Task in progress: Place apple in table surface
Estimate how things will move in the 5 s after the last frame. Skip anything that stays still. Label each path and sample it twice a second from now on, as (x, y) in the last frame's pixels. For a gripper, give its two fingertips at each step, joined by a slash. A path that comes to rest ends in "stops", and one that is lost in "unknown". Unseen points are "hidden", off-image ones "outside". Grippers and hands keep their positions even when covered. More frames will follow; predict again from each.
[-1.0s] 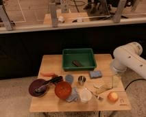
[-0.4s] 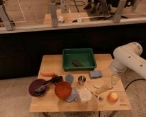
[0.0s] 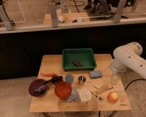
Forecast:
robot's right gripper: (113, 85)/(108, 68) (113, 85)/(108, 68) (113, 85)/(108, 68) (113, 85)/(108, 68) (113, 85)/(108, 68) (116, 89)/(112, 73) (121, 101)/(116, 83) (119, 103)/(115, 85) (117, 104)/(114, 86) (115, 105)/(113, 88) (113, 103)/(111, 91)

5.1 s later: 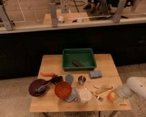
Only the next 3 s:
red-yellow apple: (113, 97) (114, 95) (118, 91) (118, 91) (115, 95) (114, 97) (114, 97)
robot's right gripper: (113, 102)/(111, 92) (113, 96)/(113, 95) (117, 92)/(117, 91) (118, 91)/(118, 90) (114, 95)/(114, 94) (113, 101)/(112, 92) (115, 105)/(112, 88)

